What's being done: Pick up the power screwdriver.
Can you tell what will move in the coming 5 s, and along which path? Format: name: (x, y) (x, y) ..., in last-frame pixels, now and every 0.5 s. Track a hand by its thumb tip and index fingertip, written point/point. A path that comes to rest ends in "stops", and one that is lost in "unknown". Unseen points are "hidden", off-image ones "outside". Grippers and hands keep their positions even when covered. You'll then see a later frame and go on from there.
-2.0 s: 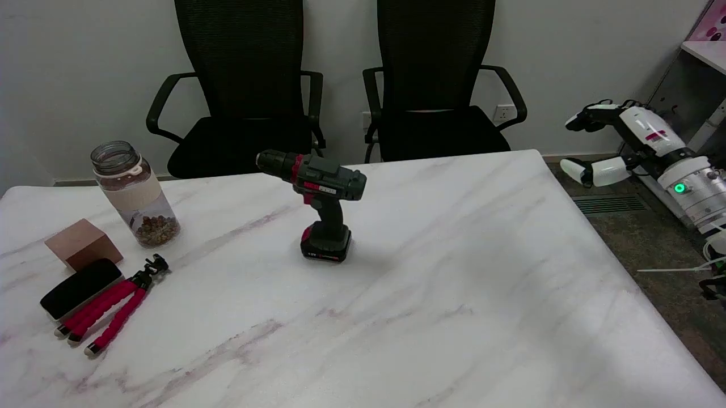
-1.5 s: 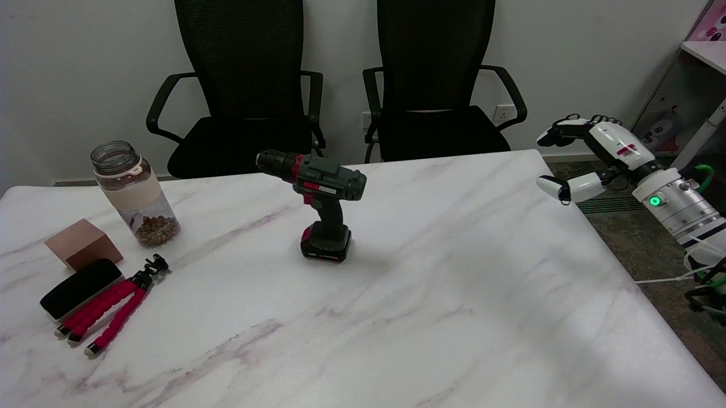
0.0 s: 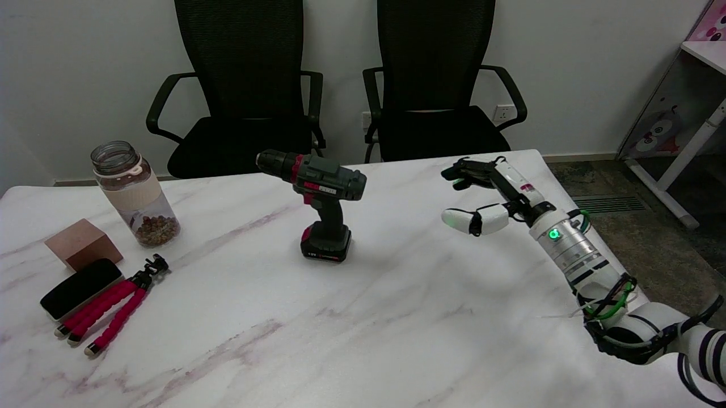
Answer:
white and black robot hand: (442, 214)/(441, 173) (422, 221)/(421, 181) (402, 225)/(401, 185) (384, 228)/(384, 186) (361, 228)/(363, 187) (341, 229)/(346, 186) (328, 227)/(334, 185) (319, 222)/(326, 182) (315, 219)/(322, 181) stops

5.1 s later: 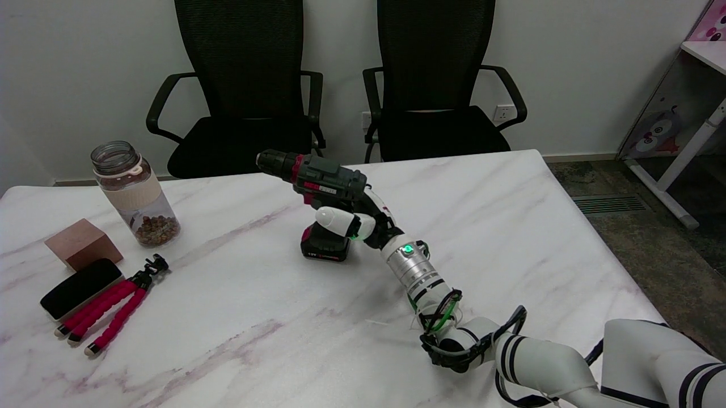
dark green and red power screwdriver: (316, 202) (316, 202) (317, 202) (320, 206) (324, 210) (324, 211) (320, 211) (314, 211) (308, 210) (305, 200) (305, 181)
white and black robot hand: (315, 214)/(319, 184) (312, 215)/(314, 188) (306, 213)/(311, 192) (302, 210)/(311, 193) (301, 209)/(313, 197) (298, 212)/(311, 199) (293, 216)/(305, 202) (288, 220)/(298, 203) (283, 223)/(291, 205) (279, 213)/(287, 196) (278, 191)/(287, 176)

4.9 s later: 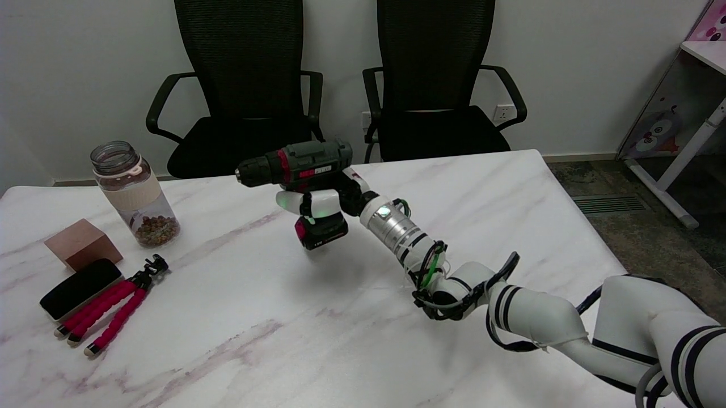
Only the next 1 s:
dark green and red power screwdriver: (304, 188) (310, 151) (323, 119)
white and black robot hand: (277, 198)/(286, 184) (281, 162)/(290, 147) (293, 130)/(303, 116)

